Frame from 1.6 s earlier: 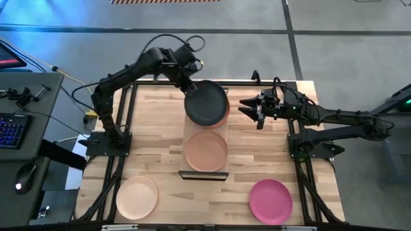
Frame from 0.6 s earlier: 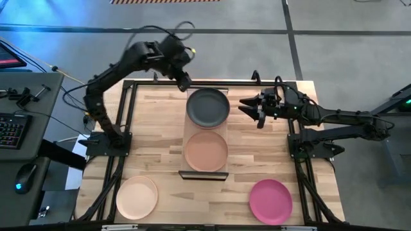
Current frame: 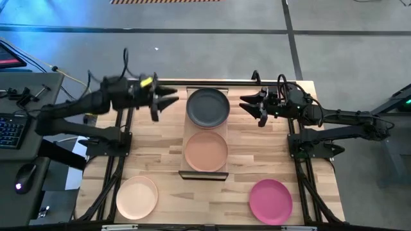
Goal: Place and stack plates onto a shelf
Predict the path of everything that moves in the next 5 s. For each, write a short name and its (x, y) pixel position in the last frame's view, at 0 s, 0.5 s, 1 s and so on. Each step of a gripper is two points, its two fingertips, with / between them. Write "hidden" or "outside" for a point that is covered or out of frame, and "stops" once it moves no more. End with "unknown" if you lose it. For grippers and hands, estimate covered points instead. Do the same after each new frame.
magenta plate: (271, 201) (271, 201) (271, 201) (271, 201) (269, 202) (265, 203) (258, 198) (242, 172) (225, 146) (211, 114) (210, 107)
robot's left gripper: (177, 90)/(179, 97) (174, 100)/(175, 107) (174, 100)/(175, 106) (174, 99)/(175, 106) (174, 99)/(175, 106) (174, 99)/(175, 106) (174, 100)/(175, 106) (174, 100)/(175, 106) (174, 98)/(174, 105) (161, 89)/(161, 97) (162, 90)/(162, 97)
robot's right gripper: (240, 104)/(240, 98) (240, 104)/(240, 98) (243, 136)/(242, 133) (268, 175)/(270, 170) (270, 180)/(272, 174) (268, 183)/(269, 177) (270, 187)/(270, 187) (274, 185)/(274, 185) (241, 133)/(241, 133) (226, 97)/(226, 97) (224, 96)/(224, 96)

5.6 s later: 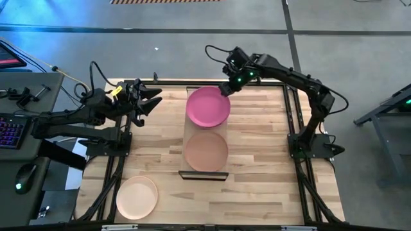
cream plate: (137, 198) (137, 198) (137, 198) (137, 198) (137, 198) (137, 198) (137, 198) (137, 198) (138, 198) (144, 189) (154, 175)
robot's left gripper: (162, 90)/(162, 97) (162, 90)/(162, 97) (167, 92)/(167, 99) (169, 93)/(169, 100) (170, 94)/(170, 101) (165, 144)/(165, 150) (145, 164)/(145, 171) (140, 171)/(140, 178) (142, 173)/(142, 179) (143, 176)/(143, 177) (137, 167)/(137, 167)
robot's right gripper: (221, 95)/(223, 94) (230, 91)/(235, 87) (246, 108)/(249, 104) (243, 110)/(243, 102) stops

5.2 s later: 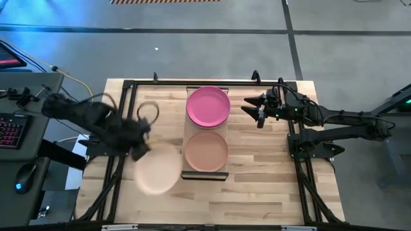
cream plate: (158, 169) (196, 145) (206, 146) (207, 149) stops
robot's left gripper: (151, 149)/(151, 149) (190, 121)/(190, 121) (195, 127)/(195, 127) (196, 130)/(197, 131) (193, 125)/(196, 130) (182, 98)/(185, 103) (176, 101)/(177, 106) (172, 100)/(173, 106) (173, 104)/(174, 111) (167, 108)/(167, 114) (161, 116)/(161, 116)

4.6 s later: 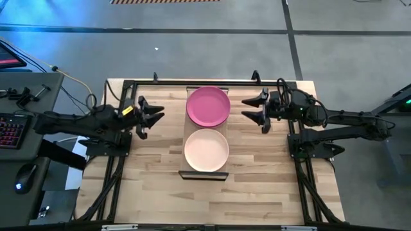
robot's left gripper: (165, 108)/(165, 113) (160, 116)/(160, 117) (158, 119)/(158, 119) (162, 125)/(162, 125) stops
robot's right gripper: (242, 111)/(242, 102) (242, 111)/(242, 102) (242, 111)/(242, 102) (250, 120)/(249, 112) (267, 129)/(267, 129) (264, 126)/(264, 126) (262, 136)/(262, 136) (259, 137)/(259, 137) stops

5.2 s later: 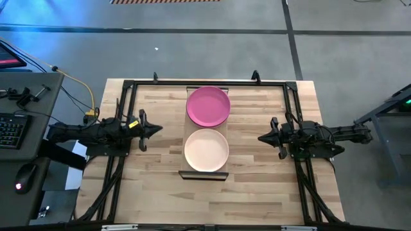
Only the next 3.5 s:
robot's left gripper: (163, 126)/(163, 126) (166, 137)/(166, 137) (165, 136)/(165, 136) (162, 133)/(162, 133) stops

